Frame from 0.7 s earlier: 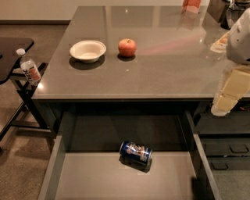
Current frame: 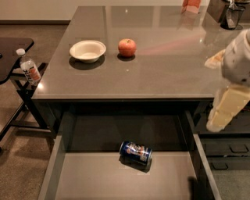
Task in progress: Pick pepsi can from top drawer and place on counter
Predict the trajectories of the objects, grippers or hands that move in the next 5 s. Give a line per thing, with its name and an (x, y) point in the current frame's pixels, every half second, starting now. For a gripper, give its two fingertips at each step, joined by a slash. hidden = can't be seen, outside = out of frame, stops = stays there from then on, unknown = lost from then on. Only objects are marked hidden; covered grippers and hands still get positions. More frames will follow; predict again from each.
robot gripper: (205, 64)/(211, 129) (195, 88)/(200, 154) (184, 112)/(188, 178) (182, 111)/(183, 175) (178, 114)/(177, 177) (168, 124)/(163, 182) (160, 130)/(151, 186) (152, 134)/(139, 187) (149, 132)/(135, 182) (146, 133)/(133, 175) (141, 142)/(133, 163)

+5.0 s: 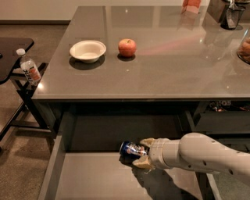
blue pepsi can: (136, 152) (136, 152) (137, 149) (139, 141) (143, 117) (146, 95) (144, 90) (142, 83) (142, 71) (144, 63) (143, 62)
robot gripper: (141, 142)/(133, 163) (140, 143)/(133, 162) (141, 140)/(136, 159) (143, 131)/(139, 152) (148, 105)/(144, 129) (151, 82)/(148, 108) (149, 77)/(146, 103) (148, 71)/(145, 95) (148, 59)/(145, 80) (150, 53)/(145, 72) (150, 53)/(143, 70)

